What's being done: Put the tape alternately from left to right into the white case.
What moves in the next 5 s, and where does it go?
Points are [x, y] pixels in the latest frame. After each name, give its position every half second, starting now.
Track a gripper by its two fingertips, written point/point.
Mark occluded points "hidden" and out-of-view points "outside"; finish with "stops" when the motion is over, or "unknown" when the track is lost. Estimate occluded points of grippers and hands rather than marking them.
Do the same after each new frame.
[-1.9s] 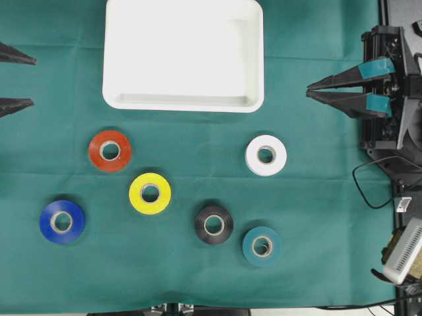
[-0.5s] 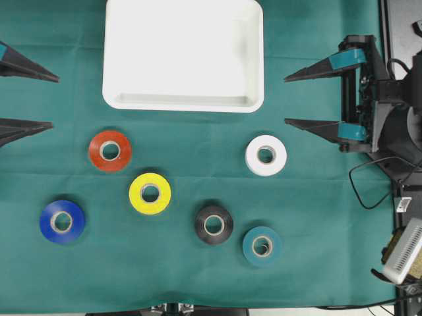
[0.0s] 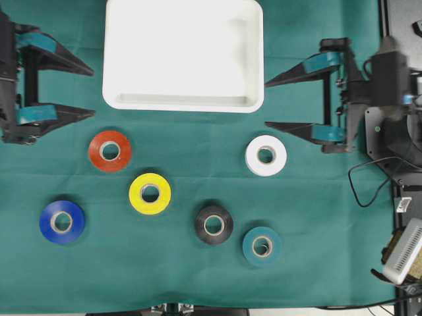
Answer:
robot's left gripper: [92, 76]/[93, 113] [119, 86]/[122, 120] [122, 97]/[123, 131] [121, 98]/[122, 132] [121, 103]/[121, 137] [119, 116]/[117, 150] [114, 132]/[110, 166] stops
robot's right gripper: [272, 127]/[270, 80] [240, 130]/[241, 87] [216, 132]/[217, 92] [214, 132]/[215, 91] [214, 132]/[215, 91] [216, 153]/[215, 112] [225, 191]/[217, 149] [229, 204]/[219, 162] [223, 223]/[214, 182] [216, 225]/[207, 186] [214, 224]/[207, 187]

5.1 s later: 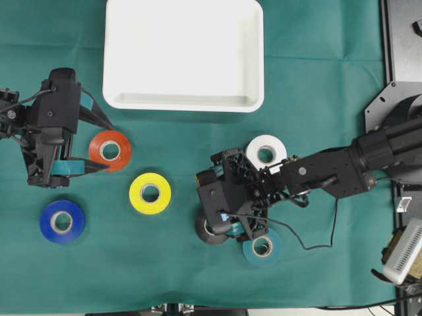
black tape roll: [214, 224] [214, 221] [211, 221] [207, 213] [197, 170] [186, 96] [176, 47] [160, 28] [151, 23] [143, 30] [140, 33]
robot's right gripper: [213, 224]/[206, 187] [209, 215]/[206, 199] [207, 213]/[205, 202] [205, 209]/[202, 198] [193, 158]/[193, 147] [188, 80]/[190, 69] [170, 34]/[173, 24] [157, 12]/[160, 2] [155, 12]/outside [152, 20]/outside [163, 35]/[171, 1]

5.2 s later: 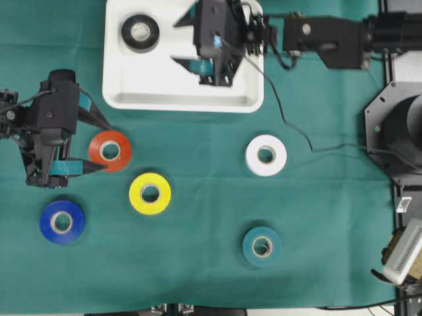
yellow tape roll: [150, 194] [150, 194] [150, 194] [150, 194] [150, 194] [150, 194] [151, 192] [151, 191] [152, 191] [153, 186] [158, 146]
robot's left gripper: [110, 132]/[106, 166] [110, 132]/[106, 166] [112, 134]/[109, 167] [132, 145]/[128, 177] [149, 158]/[146, 189] [156, 163]/[152, 193] [159, 164]/[156, 193] [158, 176]/[157, 179] [159, 175]/[158, 178] [157, 171]/[157, 174] [162, 133]/[161, 136]
robot's right gripper: [172, 57]/[178, 22] [192, 106]/[192, 70] [194, 108]/[194, 72] [195, 108]/[195, 72] stops

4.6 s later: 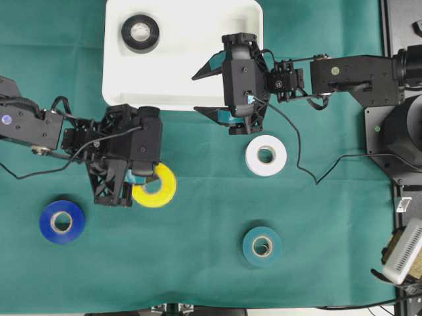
yellow tape roll: [154, 185] [159, 134] [171, 101] [181, 74] [183, 73] [185, 71] stops
robot's left gripper: [158, 168]/[157, 171] [164, 120]/[164, 124] [178, 75]/[178, 78] [186, 58]/[186, 62] [184, 59]/[185, 64] [181, 40]/[185, 81] [173, 66]/[172, 108] [150, 104]/[143, 148] [141, 110]/[133, 154] [140, 111]/[132, 154] [140, 115]/[131, 159]
robot's right gripper: [197, 110]/[197, 74] [197, 110]/[197, 74] [197, 110]/[197, 74] [197, 110]/[197, 74] [197, 110]/[197, 74] [197, 110]/[197, 74] [197, 111]/[197, 76] [197, 112]/[196, 77] [197, 116]/[196, 80] [201, 135]/[198, 100] [230, 198]/[219, 164]

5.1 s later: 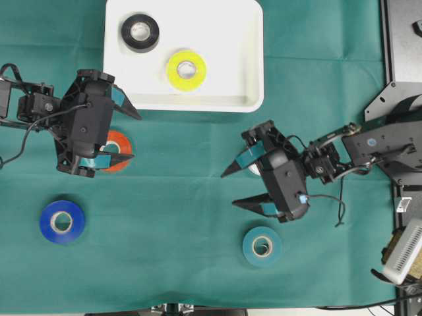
teal tape roll: [262, 246] [262, 246] [262, 246] [262, 246] [262, 246] [262, 246] [258, 247] [252, 238] [223, 175] [195, 111] [168, 79]
robot's right gripper: [235, 204]/[223, 170] [250, 226]/[235, 193] [260, 240]/[244, 208] [262, 242]/[247, 211] [259, 250]/[246, 219] [258, 249]/[245, 219] [253, 242]/[249, 232] [250, 238]/[246, 227] [221, 165]/[220, 154] [195, 98]/[196, 87] [166, 65]/[168, 55]

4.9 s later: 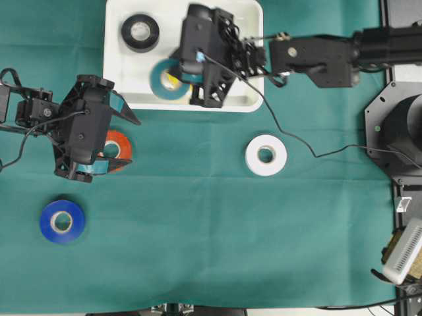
teal tape roll: [170, 80] [157, 74] [146, 69] stops
robot's left gripper: [140, 121]/[129, 164] [140, 122]/[129, 165] [140, 122]/[129, 166] [140, 123]/[129, 166] [140, 123]/[129, 166] [140, 123]/[129, 166] [140, 123]/[129, 166] [140, 123]/[129, 166] [140, 123]/[129, 166] [137, 132]/[125, 175] [113, 141]/[109, 183]
robot's right gripper: [171, 68]/[173, 58] [152, 58]/[154, 48] [146, 57]/[149, 47] [144, 68]/[152, 36] [144, 69]/[152, 36] [153, 78]/[160, 44] [176, 102]/[180, 67] [200, 129]/[201, 94] [214, 143]/[212, 107] stops

